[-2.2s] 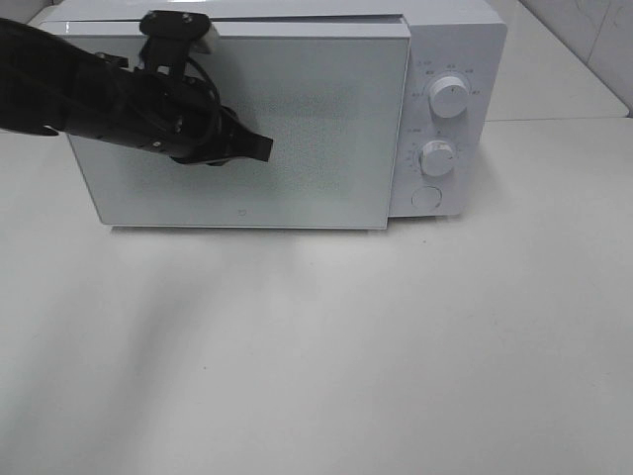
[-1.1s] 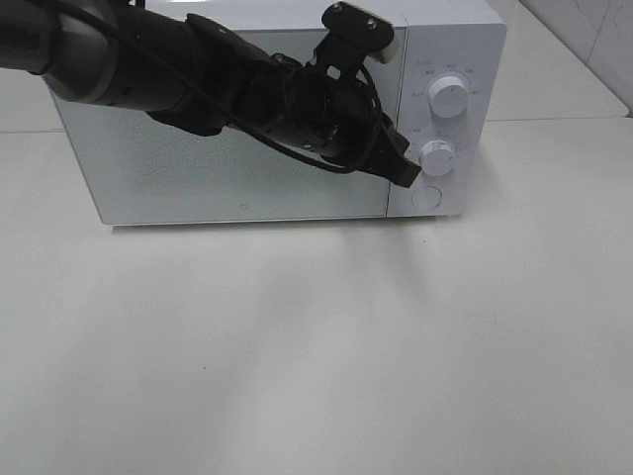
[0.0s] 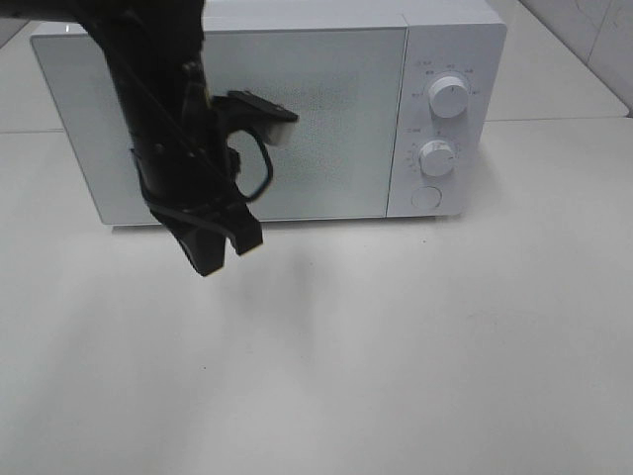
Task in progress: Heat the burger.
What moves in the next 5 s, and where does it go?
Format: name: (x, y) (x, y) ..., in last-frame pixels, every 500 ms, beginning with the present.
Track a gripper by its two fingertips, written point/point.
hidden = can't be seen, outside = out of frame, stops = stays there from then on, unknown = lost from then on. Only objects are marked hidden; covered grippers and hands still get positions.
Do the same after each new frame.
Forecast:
left gripper: (206, 272)/(247, 249) (52, 190)/(93, 131) (0, 166)/(18, 95) outside outside outside outside outside outside outside outside

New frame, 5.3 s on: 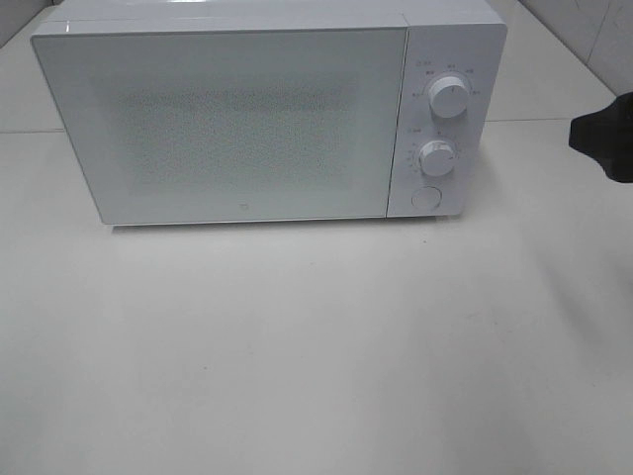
right gripper: (611, 174)/(631, 166) (556, 162)/(613, 152) (508, 172)/(562, 162) (427, 176)/(481, 167) (409, 180)/(463, 174) (412, 175)/(460, 171) (416, 167)/(457, 164) (419, 160)/(454, 158) (421, 154)/(453, 163) (428, 146)/(445, 171) (436, 142)/(437, 175)

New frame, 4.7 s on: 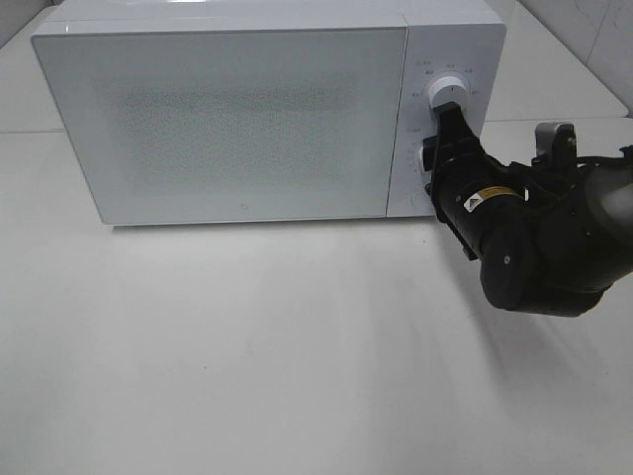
right gripper: (432, 142)/(440, 175) (438, 142)/(434, 175) (429, 133)/(437, 172) (419, 123)/(441, 169) (410, 170)/(451, 165) (415, 224)/(469, 201) (460, 229)/(526, 198) (572, 211)/(614, 190) outside outside outside

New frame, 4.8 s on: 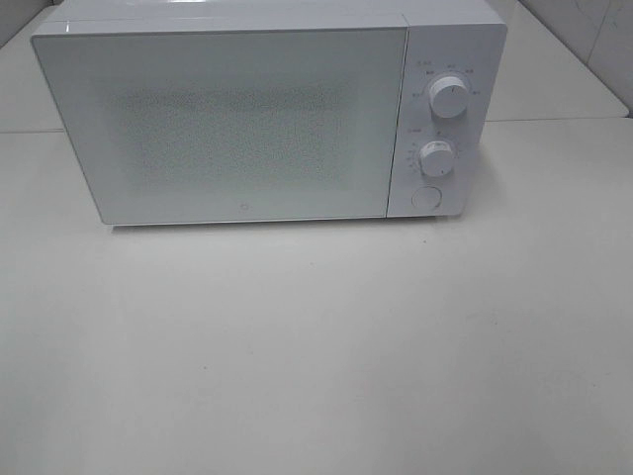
right gripper: outside outside outside outside outside outside (631, 178)/(631, 176) (605, 178)/(611, 176) (513, 208)/(519, 206) (455, 212)/(460, 212) (435, 204)/(439, 208)

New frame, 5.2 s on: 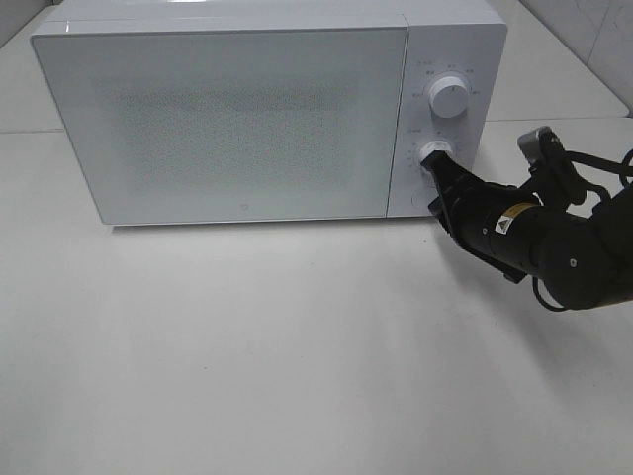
white microwave door: (229, 125) (229, 125) (229, 125) (229, 125) (214, 154) (161, 211) (116, 237) (108, 240) (100, 244) stops
right gripper: (431, 203)/(435, 208) (424, 197)/(428, 202) (418, 196)/(422, 201) (416, 198)/(420, 202) (416, 197)/(420, 202) (416, 197)/(420, 202) (427, 202)/(432, 206) (454, 216)/(461, 218) (482, 230)/(491, 229) (501, 265)/(521, 255) (465, 292)/(509, 274)

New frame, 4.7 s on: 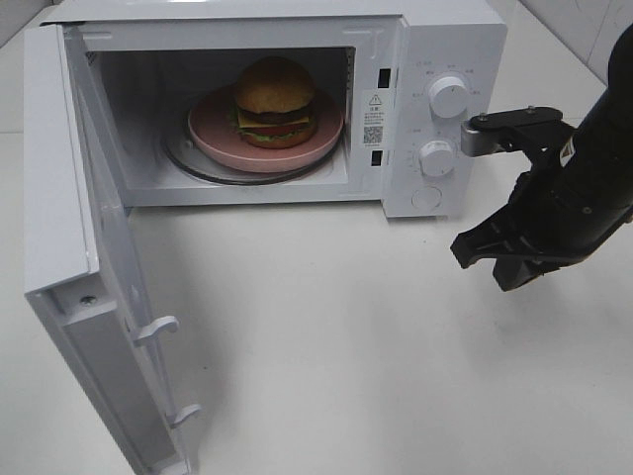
right gripper: (506, 285)/(534, 269) (437, 297)/(493, 277) (392, 253)/(449, 234) (356, 238)/(407, 219) (325, 227)/(358, 209) (292, 206)/(317, 193) (274, 196)/(295, 182) (265, 192)/(285, 177) (263, 192)/(280, 171) (267, 196)/(279, 166) (269, 191)/(278, 164)

